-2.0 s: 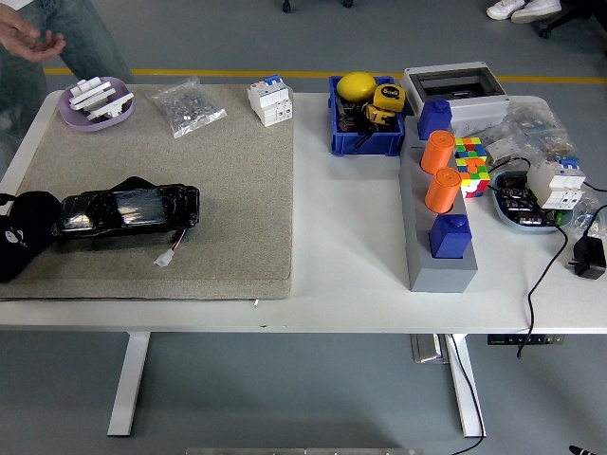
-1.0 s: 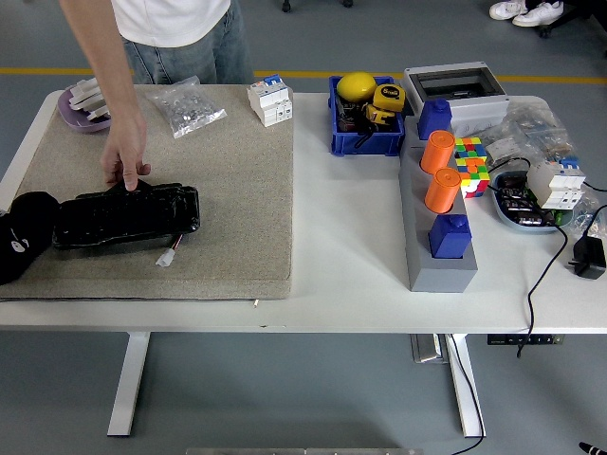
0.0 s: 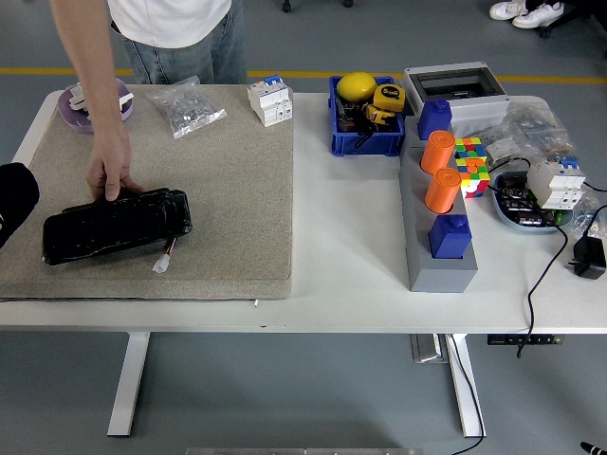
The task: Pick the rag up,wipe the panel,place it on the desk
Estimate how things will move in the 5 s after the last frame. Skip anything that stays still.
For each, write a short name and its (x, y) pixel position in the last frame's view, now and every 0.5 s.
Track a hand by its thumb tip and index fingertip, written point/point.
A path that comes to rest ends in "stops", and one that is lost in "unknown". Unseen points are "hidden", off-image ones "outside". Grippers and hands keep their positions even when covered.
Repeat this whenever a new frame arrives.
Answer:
black rag: (3, 204) (21, 223) (40, 230) (73, 228) (109, 223) (149, 221) (158, 219) (131, 218) (89, 223) (40, 233) (27, 235)
left robot hand: (16, 206)/(23, 176) (40, 222)/(46, 188) (62, 226)/(68, 190) (95, 224)/(102, 188) (130, 219)/(137, 184) (171, 219)/(181, 185) (181, 217)/(193, 183) (153, 216)/(163, 179) (110, 220)/(116, 182) (63, 229)/(67, 191) (48, 232)/(52, 193)

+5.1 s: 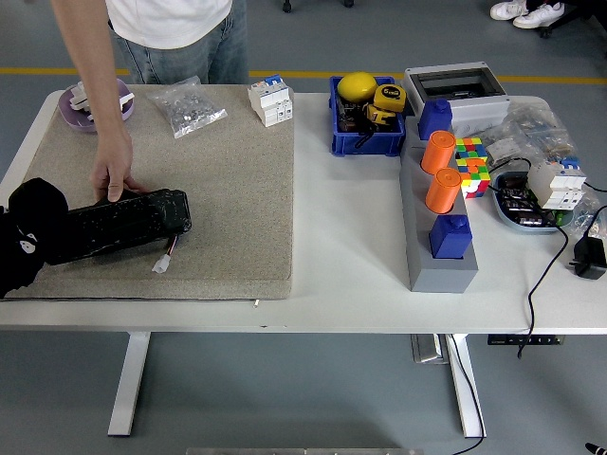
black rag: (26, 235) (64, 227) (109, 221) (148, 219) (164, 218) (138, 219) (94, 221) (47, 227) (33, 229) (63, 224) (111, 218)
left robot hand: (46, 232)/(51, 193) (86, 223)/(92, 186) (130, 218)/(138, 181) (170, 216)/(181, 180) (186, 216)/(199, 181) (160, 217)/(172, 181) (115, 218)/(123, 181) (67, 224)/(73, 186) (51, 227)/(58, 189) (84, 221)/(90, 184) (132, 216)/(140, 179)

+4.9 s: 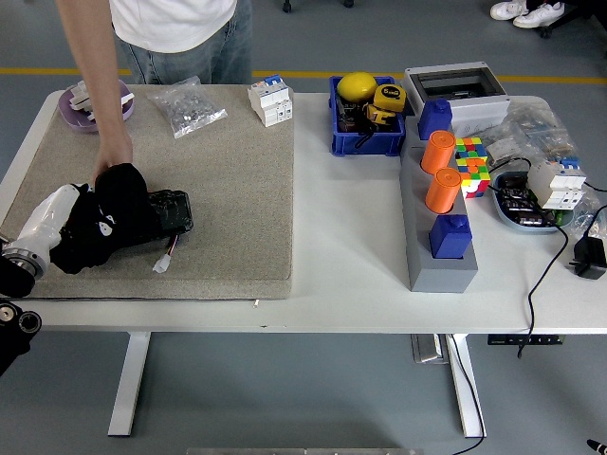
black rag: (102, 218) (142, 217) (152, 219) (119, 218) (70, 223) (27, 222) (5, 212) (10, 217) (23, 222) (22, 227) (22, 227)
left robot hand: (123, 216)/(130, 179) (162, 216)/(173, 181) (172, 218)/(184, 184) (138, 217)/(147, 181) (88, 221)/(95, 183) (45, 221)/(52, 186) (21, 212)/(28, 179) (26, 217)/(35, 186) (40, 224)/(51, 195) (36, 226)/(42, 196) (23, 213)/(14, 180)
human hand: (114, 198)/(102, 197) (116, 198)/(103, 197) (115, 198)/(103, 197) (114, 198)/(103, 197) (113, 199)/(102, 197) (114, 198)/(102, 197) (111, 167)/(104, 166) (94, 41)/(111, 45) outside outside outside

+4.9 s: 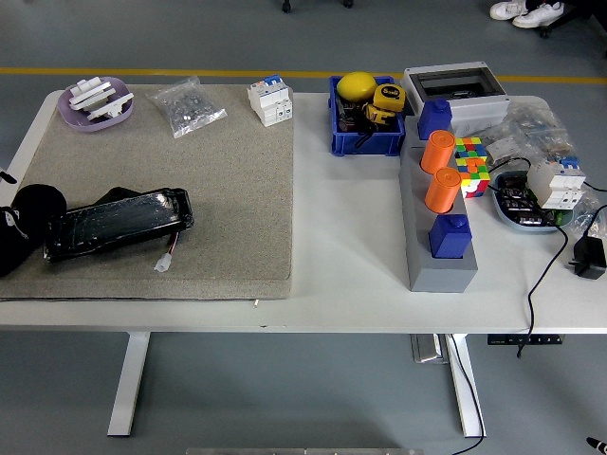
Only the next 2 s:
left robot hand: (27, 216)/(16, 182) (11, 203)/(4, 171) outside outside outside
right robot hand: (591, 453)/(587, 439) (593, 453)/(589, 440) (587, 451)/(583, 423) (589, 453)/(585, 439) (587, 453)/(583, 434)

